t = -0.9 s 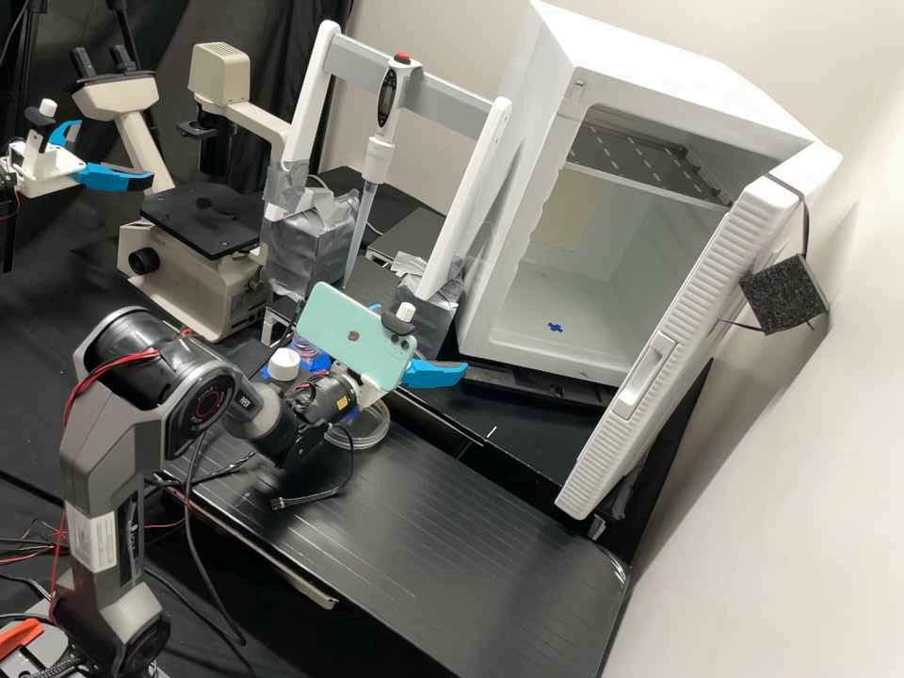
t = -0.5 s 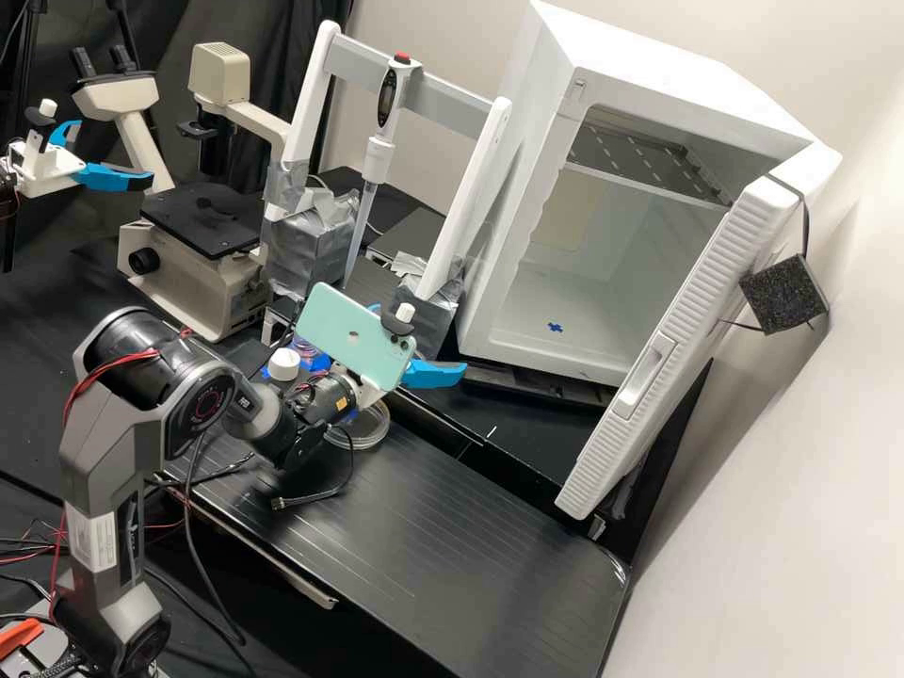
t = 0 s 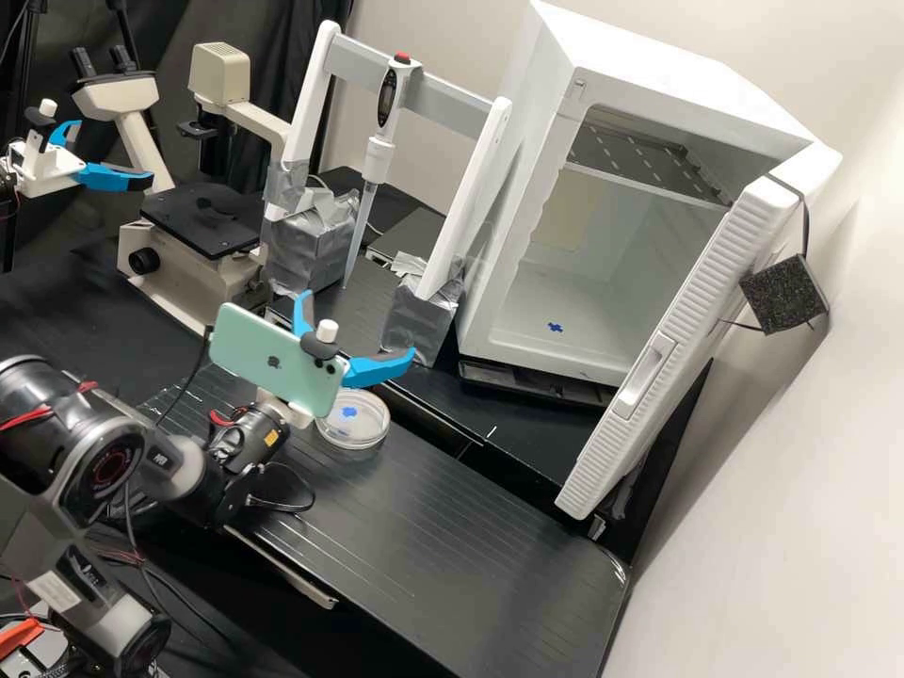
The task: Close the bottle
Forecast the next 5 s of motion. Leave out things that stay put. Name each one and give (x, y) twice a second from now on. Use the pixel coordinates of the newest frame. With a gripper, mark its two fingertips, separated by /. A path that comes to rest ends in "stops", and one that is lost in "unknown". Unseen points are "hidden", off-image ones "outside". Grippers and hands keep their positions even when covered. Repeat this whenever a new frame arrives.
white bottle cap: hidden (284, 364) (284, 364) (287, 364) (287, 363) (287, 362) (285, 359) (288, 347) (294, 331) (301, 321) (305, 325)
robot's right gripper: (412, 357)/(306, 297) (347, 358)/(230, 324) (309, 351)/(281, 343) (320, 353)/(293, 344) (309, 350)/(281, 340) (304, 348)/(276, 339) (304, 350)/(276, 341) (312, 349)/(285, 340) (311, 311)/(282, 302) (330, 313)/(304, 303) (330, 317)/(304, 307)

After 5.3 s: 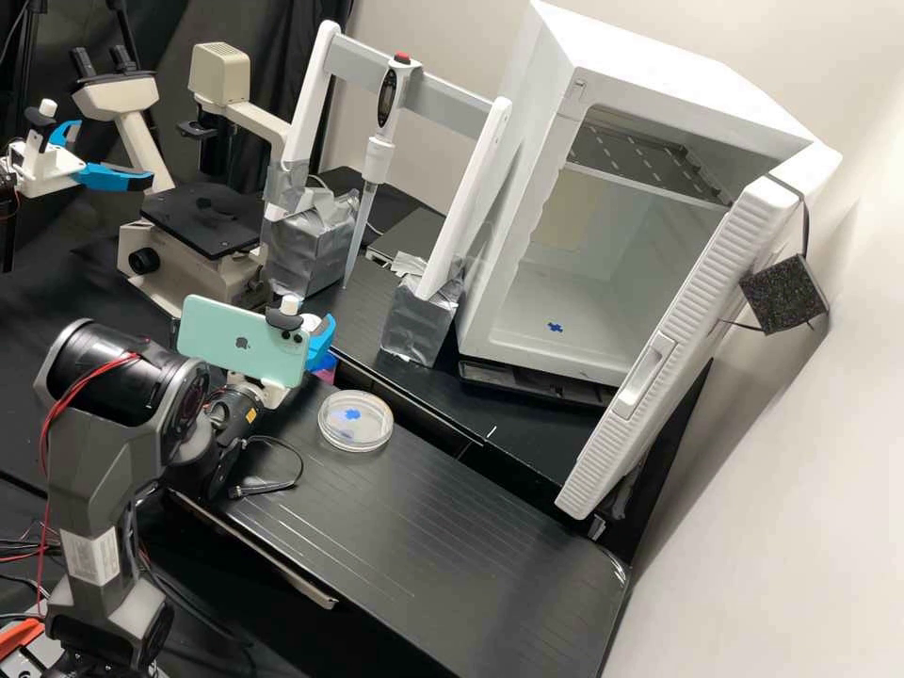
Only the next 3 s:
robot's right gripper: (329, 318)/(303, 309) (364, 339)/(255, 300) (363, 339)/(252, 299) (388, 337)/(281, 292) (397, 345)/(294, 299) (417, 367)/(319, 314) (419, 361)/(319, 299)

